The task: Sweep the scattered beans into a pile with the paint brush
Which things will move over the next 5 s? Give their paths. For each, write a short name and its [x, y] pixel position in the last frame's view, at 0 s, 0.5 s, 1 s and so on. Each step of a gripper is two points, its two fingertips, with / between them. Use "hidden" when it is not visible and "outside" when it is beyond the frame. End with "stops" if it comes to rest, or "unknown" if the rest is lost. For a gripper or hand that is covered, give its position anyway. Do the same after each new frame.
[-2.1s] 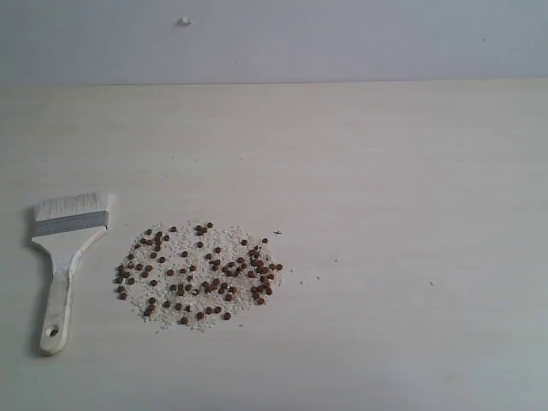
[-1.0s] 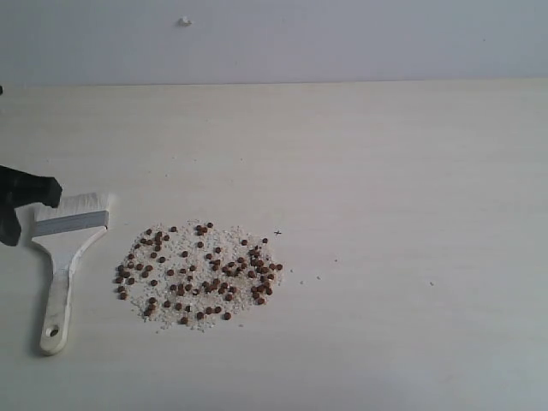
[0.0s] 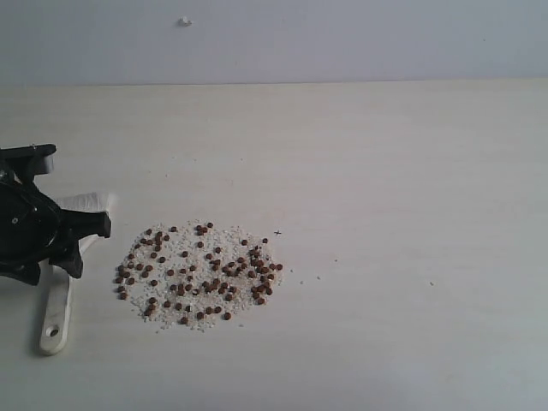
white paint brush: [67, 259] [67, 259] [67, 259] [67, 260] [69, 262] [76, 247] [85, 217] [90, 191] [97, 188] [95, 166] [93, 164]
robot's left gripper: [40, 279]/[83, 272] [39, 286]/[82, 279] [45, 293]/[87, 287] [50, 296]/[79, 291] [47, 300]/[75, 298] [53, 273]/[80, 273] [54, 240]/[81, 243] [60, 195]/[85, 200] [66, 192]/[91, 197] [66, 161]/[91, 167] [64, 158]/[89, 164]
robot's right gripper: outside outside outside outside outside outside outside outside outside outside [320, 112]/[322, 110]

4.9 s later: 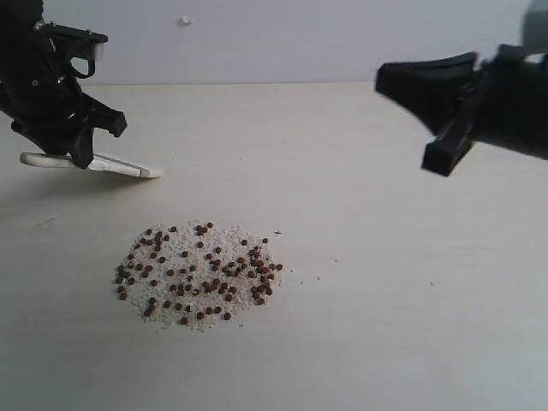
white paint brush: [93, 164] [93, 164] [98, 165] [106, 166] [116, 167] [126, 165] [129, 165] [128, 165] [133, 161] [180, 84] [223, 98]
robot's left gripper: [64, 158]/[89, 164] [64, 158]/[89, 164] [70, 159]/[95, 165] [77, 160]/[101, 165] [88, 162]/[112, 165] [105, 159]/[129, 161] [108, 159]/[131, 161] [109, 156]/[132, 158] [98, 85]/[152, 87] outside outside
robot's right gripper: [366, 86]/[366, 86] [181, 187]/[193, 146] [130, 197]/[145, 155] [130, 196]/[144, 154] [125, 189]/[140, 146] [102, 196]/[118, 152] [114, 190]/[130, 153] [120, 174]/[126, 161] [124, 165]/[129, 153] [165, 75]/[173, 67] [202, 71]/[206, 71]

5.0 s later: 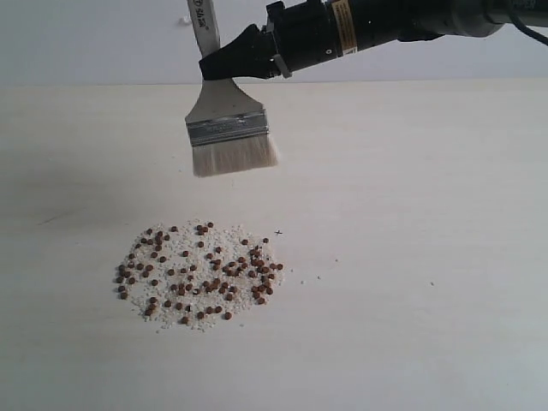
white paint brush: [223, 98] [205, 101] [201, 101] [193, 97] [186, 103] [182, 107] [182, 110] [183, 114] [184, 118] [185, 115] [191, 114]
robot's right gripper: [202, 71]/[206, 71] [187, 70]/[191, 71] [184, 68]/[189, 70] [173, 65]/[177, 67] [163, 72]/[168, 74] [162, 75]/[167, 76] [151, 49]/[159, 52] [145, 26]/[153, 30] [143, 29]/[148, 31] [146, 46]/[155, 48] [149, 50]/[153, 50]

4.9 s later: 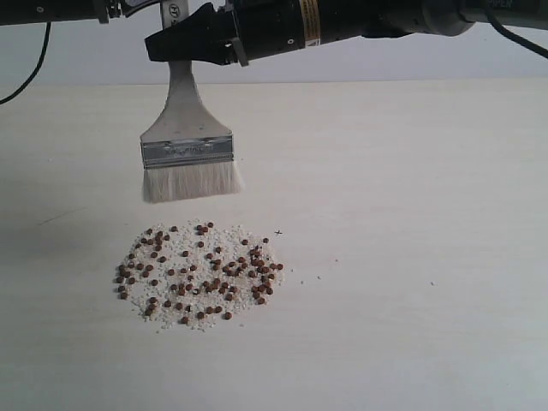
white paint brush: [184, 116] [217, 102] [246, 27] [301, 14] [324, 21] [352, 30] [388, 52] [397, 85] [315, 122] [179, 165] [109, 199]
robot's left gripper: outside outside [78, 12]/[78, 12] outside outside outside outside stops
robot's right gripper: [149, 50]/[153, 50] [173, 49]/[178, 49] outside outside outside outside outside [377, 62]/[386, 53] [339, 53]/[350, 46] [194, 102]/[202, 106] [117, 137]/[127, 141]

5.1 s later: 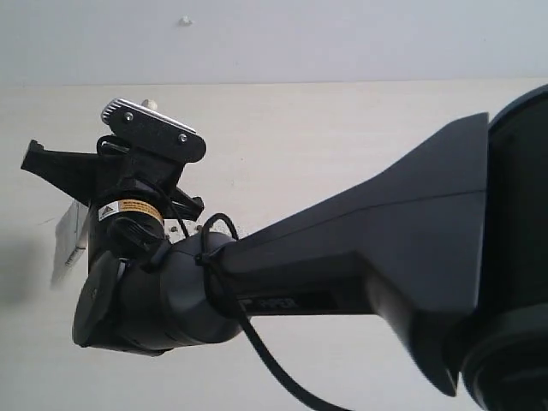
white paint brush: [97, 204] [137, 205] [162, 195] [160, 201] [187, 190] [141, 182] [111, 233] [140, 264] [185, 240] [191, 196] [167, 178]
brown beans and white grains: [199, 274] hidden [205, 274] [209, 275] [215, 276] [216, 276] [216, 276] [220, 275] [231, 273] stops
robot's right gripper: [114, 141]/[124, 145] [145, 157]/[155, 159] [192, 140]/[201, 141] [178, 141]/[186, 144] [207, 135]/[216, 138] [137, 100]/[147, 100] [92, 180]/[103, 178] [136, 198]/[147, 197] [184, 170]/[194, 169] [189, 132]/[199, 132] [176, 110]/[186, 113]

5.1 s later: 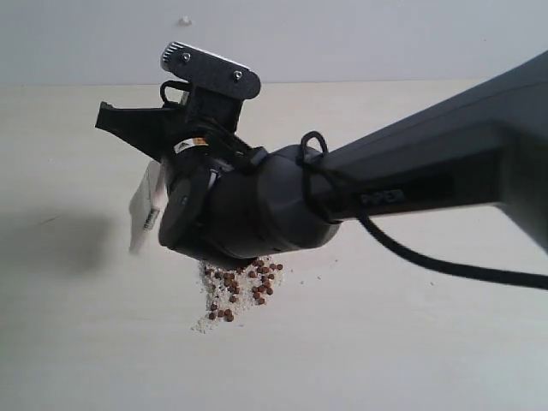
white paint brush: [161, 176] [214, 176] [230, 176] [163, 146] [176, 233] [184, 250] [192, 266] [211, 246] [190, 173] [177, 140] [164, 167]
brown beans and white grains: [235, 271] [237, 271] [239, 268] [239, 268] [239, 268] [239, 268] [239, 268] [243, 263] [244, 262] [244, 262] hidden
robot's right gripper: [173, 110]/[182, 113] [236, 127]/[244, 130] [244, 122]/[252, 125] [111, 96]/[122, 91] [109, 192]/[118, 184] [100, 299]/[105, 289] [127, 254]/[133, 246] [157, 212]/[163, 206] [134, 131]/[142, 125] [135, 21]/[147, 19] [161, 99]/[174, 100]

